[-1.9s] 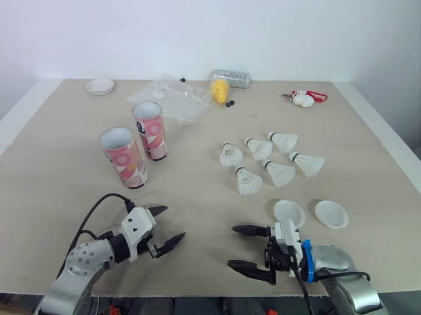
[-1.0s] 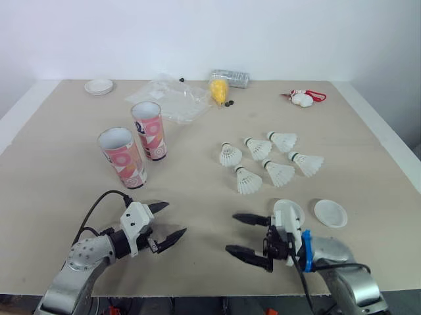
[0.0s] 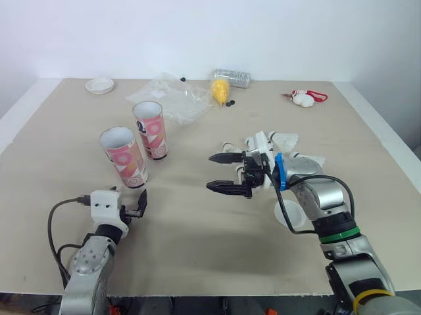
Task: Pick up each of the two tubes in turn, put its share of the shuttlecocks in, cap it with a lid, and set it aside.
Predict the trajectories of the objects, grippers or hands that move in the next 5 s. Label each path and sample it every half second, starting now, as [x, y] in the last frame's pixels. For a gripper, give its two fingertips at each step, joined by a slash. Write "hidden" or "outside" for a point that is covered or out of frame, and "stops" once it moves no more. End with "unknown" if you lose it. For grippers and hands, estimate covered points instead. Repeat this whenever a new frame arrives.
pink patterned tube: [124, 159] [124, 159] [124, 159] [135, 169] [158, 180] [183, 188] [187, 187] [188, 187] [189, 186] [189, 185] [195, 181]
white feather shuttlecock: [247, 180] [247, 180] [247, 180] [247, 180] [247, 180] [247, 180] [247, 180] [247, 178] [246, 173] [250, 156] [234, 142]
left gripper: [115, 187]/[145, 189] [117, 179]/[147, 180] [118, 172]/[149, 172] [128, 179]/[152, 189] [147, 189]/[160, 205] [167, 197]/[170, 215] [169, 199]/[171, 216] [170, 198]/[173, 215] [171, 197]/[174, 214] [172, 196]/[176, 213] [179, 194]/[183, 211]
right gripper: [209, 158]/[206, 186] [208, 158]/[205, 186] [208, 159]/[205, 186] [216, 158]/[212, 186] [226, 161]/[219, 190] [240, 176]/[225, 200] [248, 185]/[227, 200] [250, 177]/[229, 186] [251, 178]/[240, 183] [257, 167]/[253, 169] [247, 152]/[245, 154]

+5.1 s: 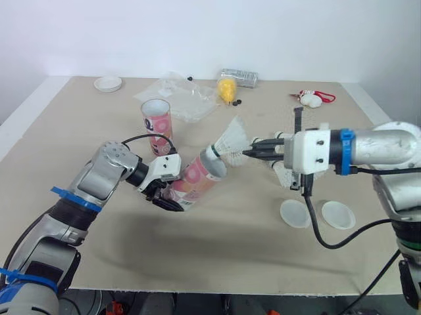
pink patterned tube: [197, 180] [198, 180] [194, 177] [190, 176] [188, 178] [187, 178] [187, 178] [189, 177] [191, 176] [193, 175] [196, 176]
white feather shuttlecock: [229, 142] [203, 173] [200, 171] [197, 171] [194, 172] [193, 172] [193, 172] [195, 171] hidden hidden hidden
white feather shuttlecock: [231, 154] [231, 154] [231, 154] [231, 154] [230, 153] [228, 150] [227, 146] [249, 85] [231, 124] [207, 161] [203, 167]
left gripper: [180, 194]/[184, 211] [182, 194]/[185, 211] [179, 188]/[182, 205] [176, 187]/[179, 204] [174, 189]/[177, 206] [174, 189]/[177, 206] [174, 189]/[177, 206] [176, 188]/[180, 205] [178, 188]/[182, 205] [179, 187]/[183, 204] [182, 188]/[186, 205]
right gripper: [244, 151]/[242, 153] [224, 147]/[227, 172] [234, 153]/[220, 169] [232, 152]/[214, 163] [227, 147]/[209, 155] [225, 148]/[211, 152] [222, 150]/[219, 152] [251, 98]/[248, 100] [240, 133]/[236, 139] [224, 144]/[227, 171] [279, 146]/[261, 167]

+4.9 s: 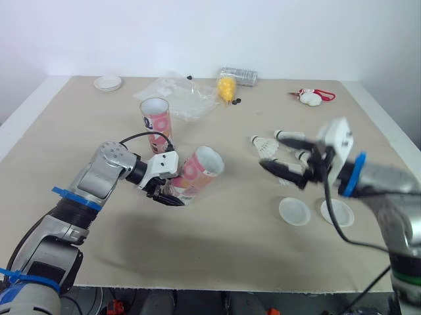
pink patterned tube: [195, 176] [199, 176] [212, 179] stops
white feather shuttlecock: [203, 167] [206, 168] [220, 171] [219, 171] [218, 171] [217, 171] hidden hidden hidden hidden hidden
white feather shuttlecock: [280, 173] [280, 173] [283, 170] [273, 154] [264, 138] [253, 128] [239, 145] [225, 162] hidden hidden [218, 165]
left gripper: [182, 188]/[185, 205] [184, 188]/[187, 205] [195, 190]/[199, 207] [195, 190]/[199, 207] [194, 190]/[198, 207] [193, 190]/[197, 207] [194, 190]/[198, 207] [194, 190]/[198, 207] [194, 190]/[198, 207] [195, 190]/[199, 207] [200, 187]/[205, 205]
right gripper: [276, 139]/[259, 162] [289, 173]/[268, 184] [290, 171]/[268, 178] [279, 159]/[264, 164] [268, 147]/[260, 151] [256, 140]/[254, 142] [241, 148]/[240, 151] [226, 157]/[226, 160] [215, 165]/[216, 169] [208, 173]/[209, 176] [235, 138]/[236, 142]

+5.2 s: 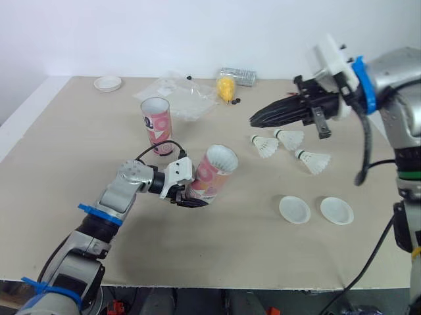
pink patterned tube: [211, 175] [217, 180] [223, 185] stops
white feather shuttlecock: [218, 165] [221, 170] [225, 175] [225, 176] [225, 177] [225, 177] [225, 177] [224, 177] [224, 177] hidden hidden
round white plastic lid: [290, 213] [290, 213] [290, 213] [292, 212] [294, 200] [268, 168] [250, 165] [232, 163] [229, 166] stops
left gripper: [203, 186]/[209, 203] [212, 189]/[219, 207] [221, 191]/[230, 211] stops
right gripper: [249, 119]/[251, 124] [268, 148]/[266, 162] [287, 177]/[282, 200] [295, 189]/[292, 207] [293, 187]/[292, 190] [267, 152]/[266, 155] [245, 148]/[246, 152] [224, 144]/[225, 148] [222, 148]/[224, 152] [220, 152]/[221, 156] [219, 153]/[220, 157]

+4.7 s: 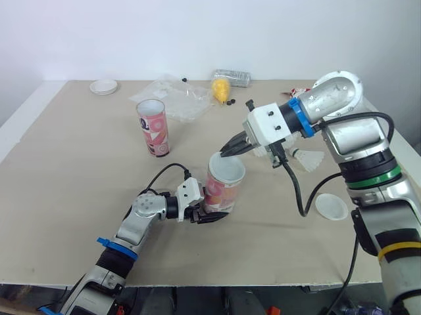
left gripper: [220, 194]/[229, 213] [220, 193]/[229, 213] [220, 193]/[229, 212] [220, 192]/[229, 212] [220, 192]/[229, 212] [220, 193]/[229, 212] [220, 193]/[229, 212] [220, 192]/[229, 213] [219, 189]/[228, 216] [206, 190]/[215, 218] [188, 191]/[198, 219]
right gripper: [220, 152]/[220, 156] [218, 154]/[220, 157] [219, 148]/[220, 153] [219, 143]/[220, 148] [219, 140]/[220, 145] [218, 145]/[219, 149] [218, 150]/[218, 154] [222, 156]/[222, 163] [247, 168]/[243, 189] [244, 182]/[237, 210] [232, 190]/[223, 218]

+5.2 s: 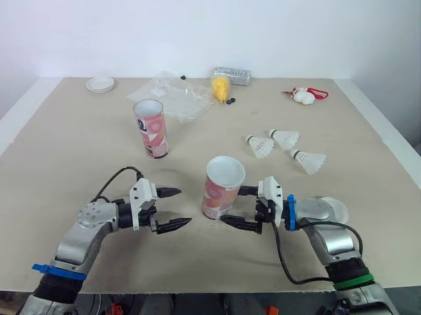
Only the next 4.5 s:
pink patterned tube: [222, 189] [216, 192] [206, 194] [203, 195] [232, 175] [326, 144] [387, 158] [389, 171] [385, 174] [385, 172]
round white plastic lid: [226, 171] [218, 175] [207, 177] [204, 180] [241, 159] [349, 124] [412, 138] [413, 153] [412, 156] [408, 154]
left gripper: [182, 191]/[192, 219] [183, 196]/[191, 227] [186, 199]/[192, 231] [186, 198]/[194, 230] [188, 196]/[196, 228] [199, 187]/[209, 220] [202, 184]/[214, 215] [202, 184]/[214, 215] [203, 186]/[216, 217] [199, 184]/[212, 213]
right gripper: [230, 190]/[220, 218] [222, 193]/[209, 222] [212, 195]/[198, 225] [208, 199]/[194, 224] [225, 187]/[211, 206] [305, 156]/[286, 165] [364, 165]/[343, 170] [370, 177]/[349, 182] [378, 185]/[348, 192] [354, 201]/[326, 214]

